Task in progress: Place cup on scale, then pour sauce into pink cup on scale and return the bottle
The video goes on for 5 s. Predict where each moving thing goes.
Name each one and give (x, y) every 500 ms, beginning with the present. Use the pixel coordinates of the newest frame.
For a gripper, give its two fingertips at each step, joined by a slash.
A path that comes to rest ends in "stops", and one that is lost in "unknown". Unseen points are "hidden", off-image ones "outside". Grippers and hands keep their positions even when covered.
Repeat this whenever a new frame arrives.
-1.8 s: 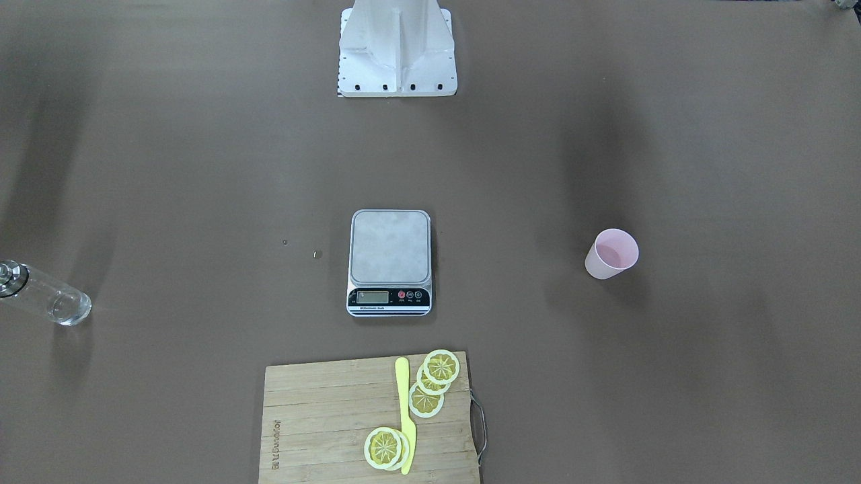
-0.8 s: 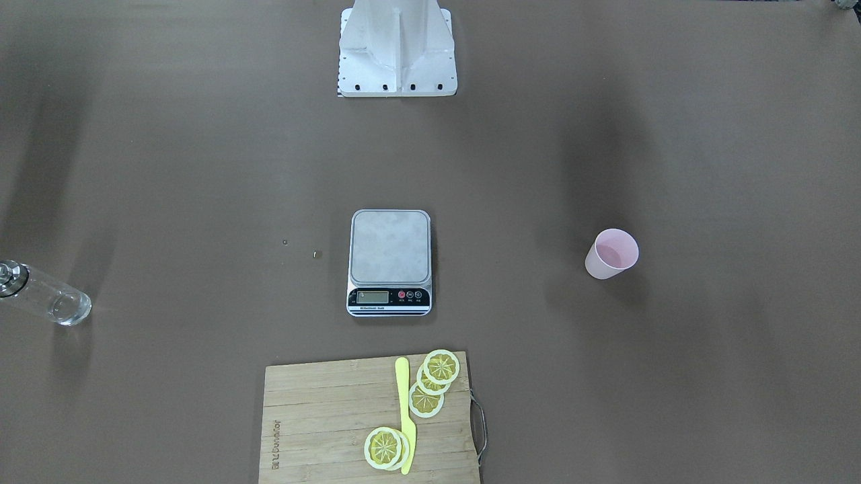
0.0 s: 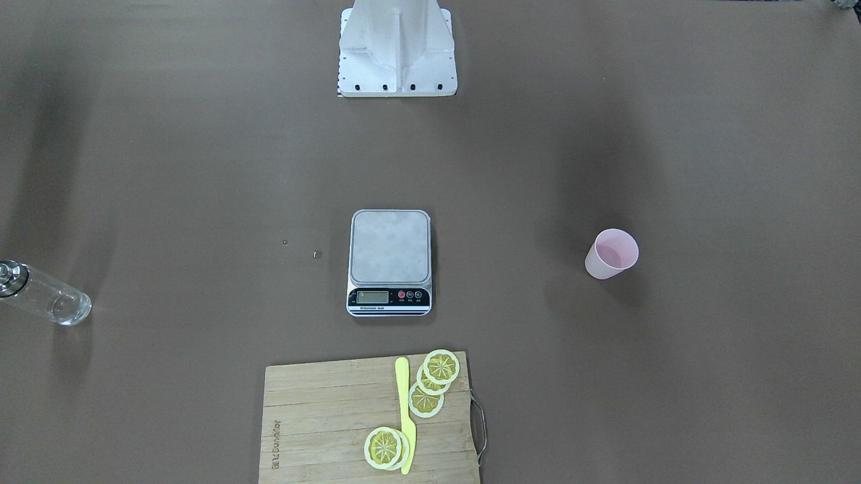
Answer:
pink plastic cup: (612, 254) (612, 254) (612, 254) (612, 254) (612, 254) (611, 255) (610, 255) (600, 254) (580, 251) (521, 242) (451, 232)
right gripper: outside outside (789, 180)/(841, 203) (714, 207)/(764, 222) (651, 231)/(696, 239) (642, 241)/(672, 247) (633, 250)/(648, 254) (620, 254)/(627, 257) (601, 251)/(608, 255) (541, 242)/(548, 245) (471, 231)/(476, 234)

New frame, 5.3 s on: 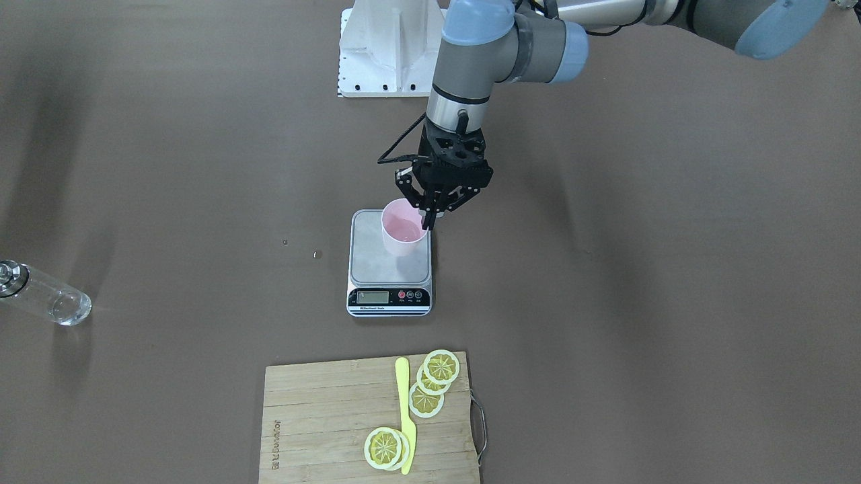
right gripper: (424, 225)/(429, 227) (418, 226)/(424, 228) (413, 226)/(419, 228) (409, 223)/(422, 226) (410, 209)/(445, 215) (411, 194)/(469, 204) (567, 195)/(636, 213) outside outside outside outside

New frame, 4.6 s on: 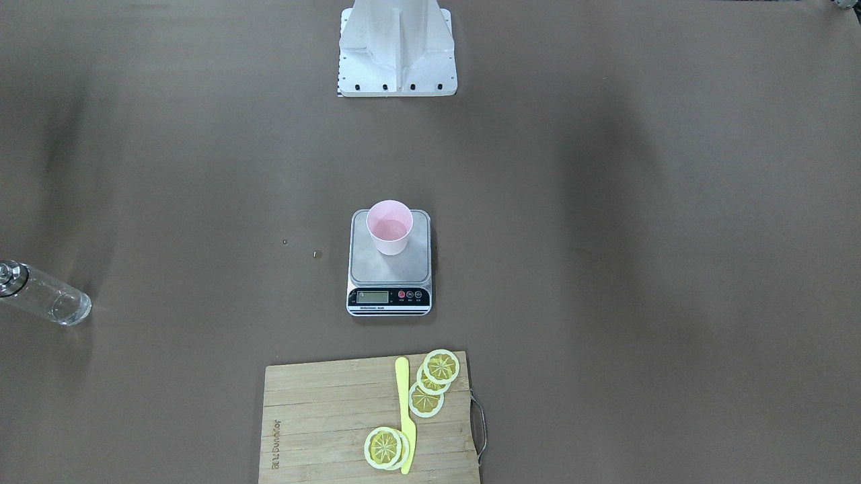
left gripper: outside outside (5, 243)/(66, 238) (11, 260)/(72, 256) (18, 277)/(79, 273) (23, 288)/(83, 284) (27, 294)/(87, 290) (32, 300)/(91, 296) (31, 302)/(89, 298) stops

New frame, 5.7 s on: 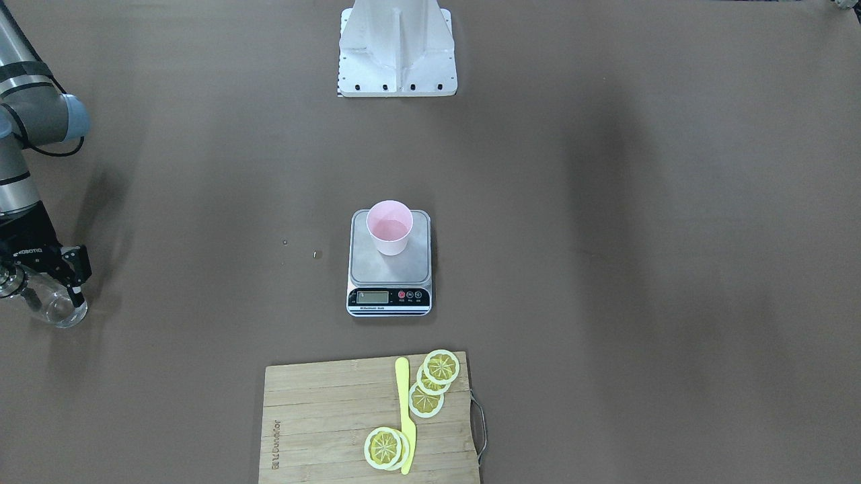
clear glass bottle with metal spout: (39, 296) (37, 296) (35, 296) (42, 289) (73, 264) (104, 239) (150, 222) (217, 202) (233, 198) (249, 193) (266, 193)
left gripper: (35, 308)/(78, 304) (32, 308)/(76, 305) (29, 309)/(73, 306) (35, 303)/(80, 301) (66, 278)/(111, 279) (97, 254)/(142, 257) (137, 236)/(182, 242) (193, 215)/(236, 225) (202, 206)/(238, 218) (212, 196)/(241, 212) (226, 191)/(248, 208)

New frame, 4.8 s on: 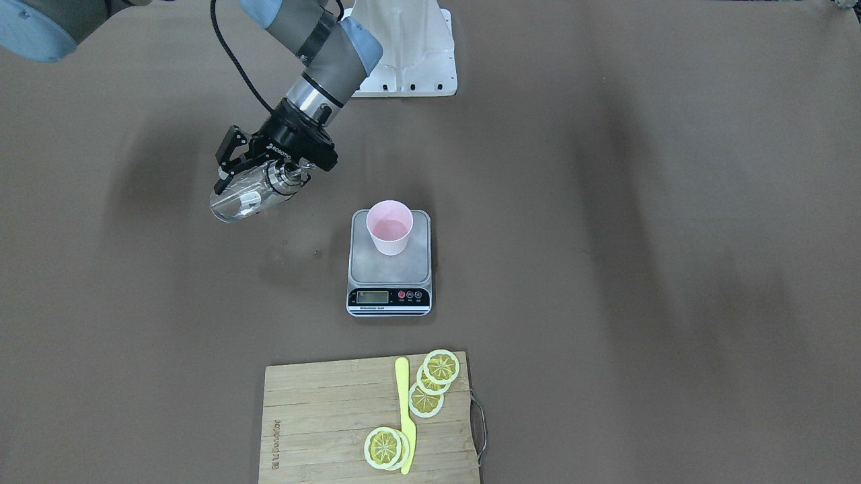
clear glass bottle with metal spout: (258, 191) (277, 196) (295, 200) (293, 196) (292, 192) (290, 192) (289, 191) (288, 190) (287, 186) (289, 177) (290, 172)
left gripper: (218, 191)/(242, 208) (237, 192)/(255, 207) (254, 192)/(266, 205) (251, 185)/(263, 200) (249, 180)/(259, 194) (248, 177)/(258, 192) (247, 174)/(257, 189) (246, 171)/(256, 186) (246, 165)/(256, 181) (249, 154)/(258, 171) (251, 147)/(259, 165)

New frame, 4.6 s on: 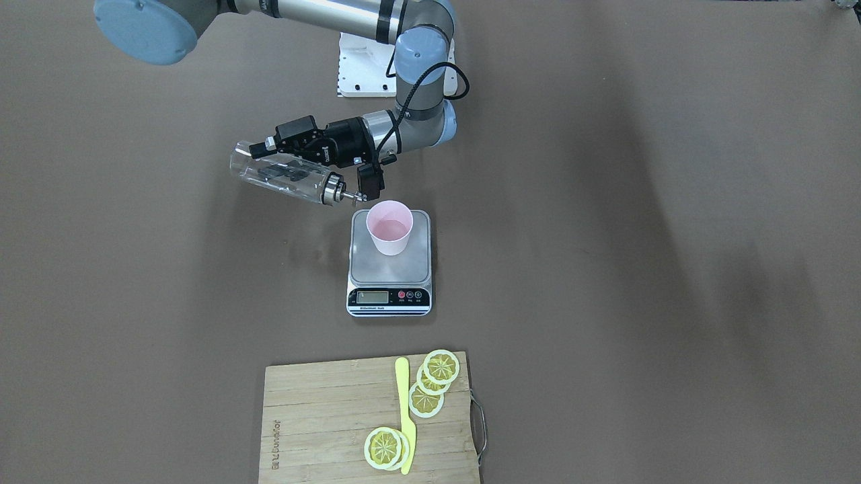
left gripper: (250, 151)/(258, 168) (252, 146)/(260, 163) (253, 142)/(261, 159) (254, 140)/(262, 158) (256, 139)/(262, 156) (257, 137)/(264, 155) stops

